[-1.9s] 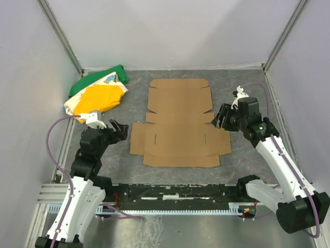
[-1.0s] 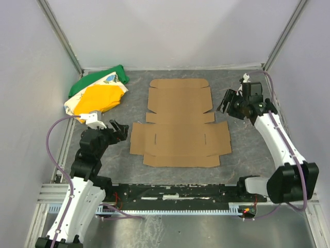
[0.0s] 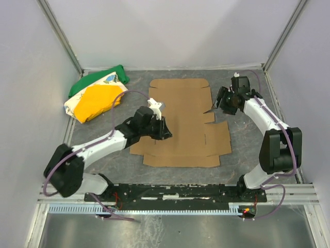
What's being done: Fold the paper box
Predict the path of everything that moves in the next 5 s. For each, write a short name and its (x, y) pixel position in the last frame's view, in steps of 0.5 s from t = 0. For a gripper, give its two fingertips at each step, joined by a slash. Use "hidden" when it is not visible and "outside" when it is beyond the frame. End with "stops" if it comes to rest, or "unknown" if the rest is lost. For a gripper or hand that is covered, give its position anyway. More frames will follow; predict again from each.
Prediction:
robot's left gripper: (169, 134)/(172, 135) (172, 134)/(175, 135) (173, 137)/(175, 137) (175, 136)/(177, 136) (176, 136)/(178, 136) (183, 142)/(185, 142) (189, 143)/(191, 143) (192, 142)/(194, 142) (193, 141)/(195, 141) (191, 112)/(199, 113) (176, 117)/(182, 129)
robot's right gripper: (212, 107)/(223, 111) (212, 112)/(223, 117) (207, 108)/(217, 112) (205, 108)/(214, 112) (206, 112)/(216, 116) (203, 113)/(208, 115) (205, 114)/(206, 114) (207, 121)/(208, 121) (209, 130)/(210, 131) stops

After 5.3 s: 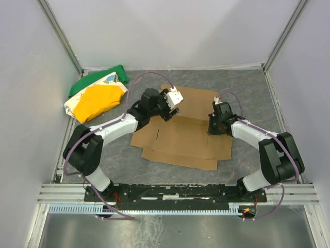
robot's left gripper: (171, 100)/(177, 113) (182, 103)/(184, 118) (184, 108)/(184, 122) (185, 114)/(184, 125) (185, 115)/(185, 119) (181, 114)/(182, 117) (177, 113)/(179, 117) (179, 113)/(181, 117) stops
robot's right gripper: (208, 132)/(209, 133) (207, 134)/(208, 134) (207, 134)/(208, 134) (206, 134)/(207, 134) (205, 135)/(209, 136) (211, 122)/(220, 123) (205, 153)/(214, 154) (196, 162)/(206, 164) (192, 158)/(202, 161) (191, 163)/(195, 164) (191, 166)/(194, 166)

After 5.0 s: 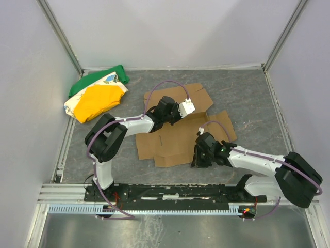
brown cardboard box: (183, 127) (181, 124) (180, 121) (179, 122) (181, 131) (184, 136) (183, 135) (183, 134) (185, 134) (184, 134) (182, 133)
robot's left gripper: (180, 114)/(182, 117) (180, 112)/(181, 115) (179, 112)/(180, 115) (177, 111)/(178, 114) (183, 124)/(183, 127) (185, 126)/(185, 129) (186, 126)/(186, 128) (186, 126)/(186, 128) (186, 125)/(186, 128) (186, 124)/(186, 127) (178, 121)/(180, 125)
robot's right gripper: (191, 166)/(194, 166) (188, 159)/(191, 159) (183, 147)/(186, 147) (184, 146)/(191, 145) (197, 134)/(212, 133) (215, 152)/(232, 156) (212, 166)/(227, 171) (208, 160)/(219, 163) (207, 156)/(214, 157) (208, 156)/(209, 156) (207, 155)/(208, 155)

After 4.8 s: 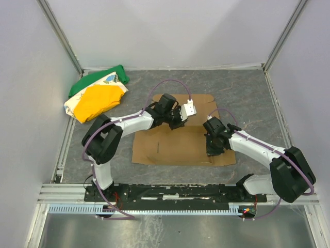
robot's left gripper: (183, 122)/(184, 126) (169, 111)/(177, 115) (151, 147)/(154, 146) (150, 136)/(161, 135) (139, 159)/(155, 151) (143, 163)/(155, 157) (148, 157)/(159, 152) (155, 152)/(165, 150) (159, 154)/(169, 152) (147, 137)/(164, 133) (142, 116)/(152, 115)

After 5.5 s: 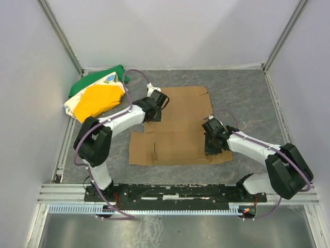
brown cardboard box: (179, 129) (179, 130) (178, 130) (178, 130) (178, 129) (177, 131) (177, 133) (177, 136) (178, 138) (177, 138) (178, 141)
robot's left gripper: (147, 117)/(156, 118) (145, 122)/(150, 123) (144, 122)/(153, 123) (140, 125)/(148, 126) (148, 127)/(151, 127) (153, 132)/(153, 132) (151, 135)/(151, 135) (152, 135)/(152, 135) (152, 135)/(152, 135) (142, 138)/(152, 137) (154, 135)/(165, 137)
robot's right gripper: (206, 154)/(207, 154) (205, 154)/(206, 154) (205, 154)/(206, 154) (205, 154)/(206, 154) (205, 153)/(206, 154) (204, 154)/(205, 154) (201, 153)/(206, 154) (203, 130)/(212, 131) (206, 138)/(211, 138) (205, 138)/(205, 138) (201, 147)/(201, 147)

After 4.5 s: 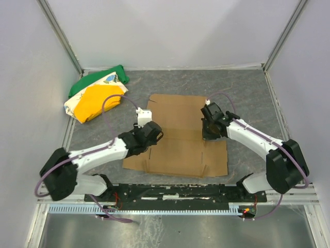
brown cardboard box: (177, 138) (178, 141) (178, 142) (179, 144) (180, 144) (181, 144) (183, 144) (183, 142) (184, 140) stops
robot's left gripper: (143, 136)/(153, 136) (154, 135)/(166, 137) (168, 125)/(180, 132) (173, 130)/(179, 143) (177, 130)/(181, 142) (179, 131)/(182, 138) (183, 134)/(183, 135) (183, 134)/(183, 135) (181, 131)/(181, 131) stops
robot's right gripper: (205, 139)/(205, 139) (201, 147)/(201, 147) (205, 150)/(205, 150) (205, 150)/(205, 150) (204, 151)/(204, 151) (205, 153)/(205, 153) (205, 152)/(205, 152) (203, 148)/(206, 148) (212, 134)/(224, 135) (223, 143)/(234, 147) (228, 145)/(241, 150)

